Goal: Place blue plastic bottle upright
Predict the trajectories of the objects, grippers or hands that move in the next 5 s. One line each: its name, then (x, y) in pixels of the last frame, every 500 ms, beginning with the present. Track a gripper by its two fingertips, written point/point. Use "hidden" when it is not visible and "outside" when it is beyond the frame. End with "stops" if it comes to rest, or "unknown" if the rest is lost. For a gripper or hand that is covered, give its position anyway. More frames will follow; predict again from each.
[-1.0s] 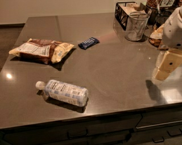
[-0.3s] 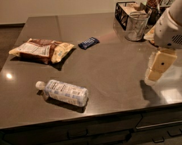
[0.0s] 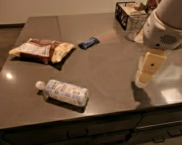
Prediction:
clear plastic bottle with blue label: (64, 93) (64, 93) (64, 93) (64, 93) (64, 93) (64, 93) (64, 93) (64, 93) (64, 93) (65, 90) (66, 82)
robot gripper: (140, 86)/(135, 40) (123, 94)/(119, 47) (106, 103)/(102, 54) (91, 106)/(90, 57) (77, 107)/(77, 58) (63, 108)/(65, 60) (52, 112)/(56, 66) (52, 107)/(56, 73) (51, 102)/(56, 79) (54, 98)/(57, 79) (55, 89)/(59, 71)

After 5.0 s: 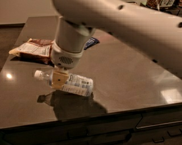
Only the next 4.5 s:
clear plastic bottle with blue label: (66, 82) (64, 74) (62, 66) (61, 61) (60, 60) (61, 61) (61, 62) (62, 63) (63, 65) (63, 65)
robot gripper: (55, 89)/(59, 71) (54, 78)/(57, 61) (52, 70)/(55, 53) (53, 65)/(55, 49) (54, 65)/(56, 48) (55, 66)/(57, 50) (56, 67)/(58, 51) (57, 67)/(59, 52) (57, 69)/(60, 53) (60, 80)/(67, 45)

